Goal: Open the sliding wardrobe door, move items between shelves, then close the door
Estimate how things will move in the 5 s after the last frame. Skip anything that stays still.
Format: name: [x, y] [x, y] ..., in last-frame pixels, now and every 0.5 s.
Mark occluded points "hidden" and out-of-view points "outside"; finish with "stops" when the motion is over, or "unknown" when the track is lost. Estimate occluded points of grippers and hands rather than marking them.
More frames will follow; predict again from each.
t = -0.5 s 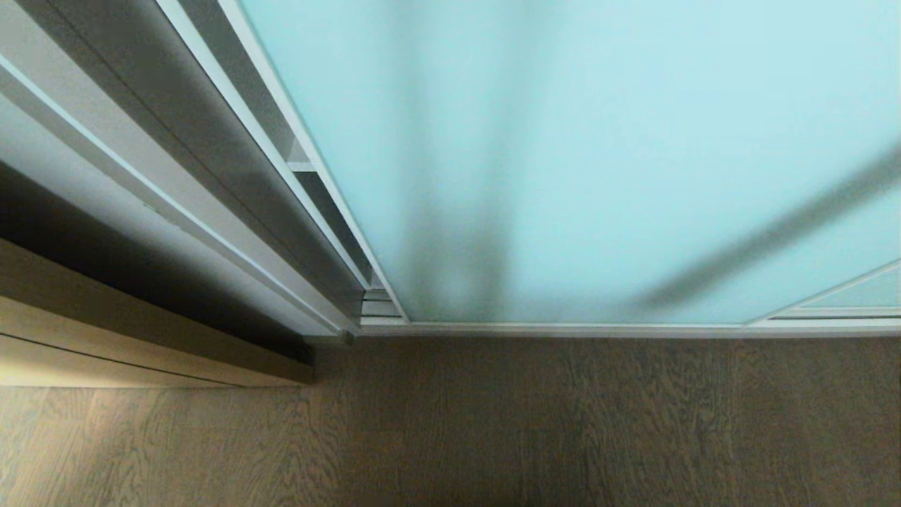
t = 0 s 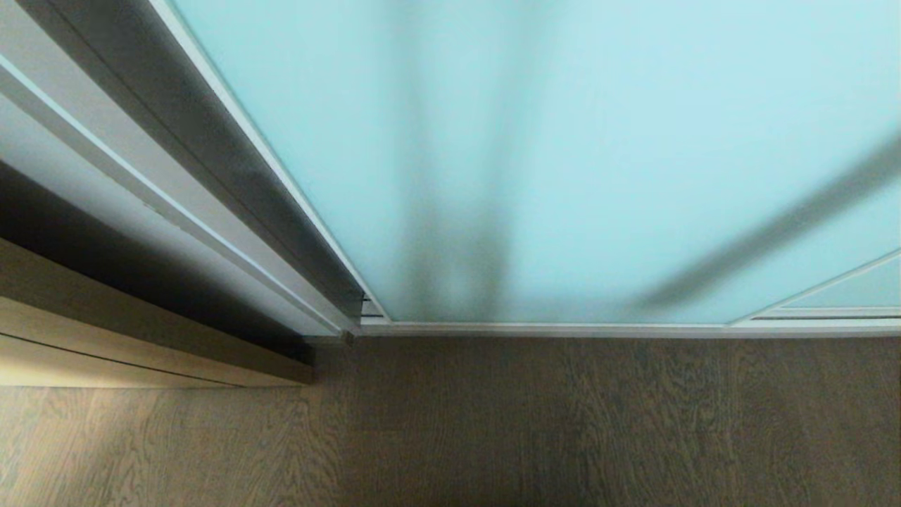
frosted glass sliding door: [573, 145] [561, 144] [549, 143] [539, 142] stops

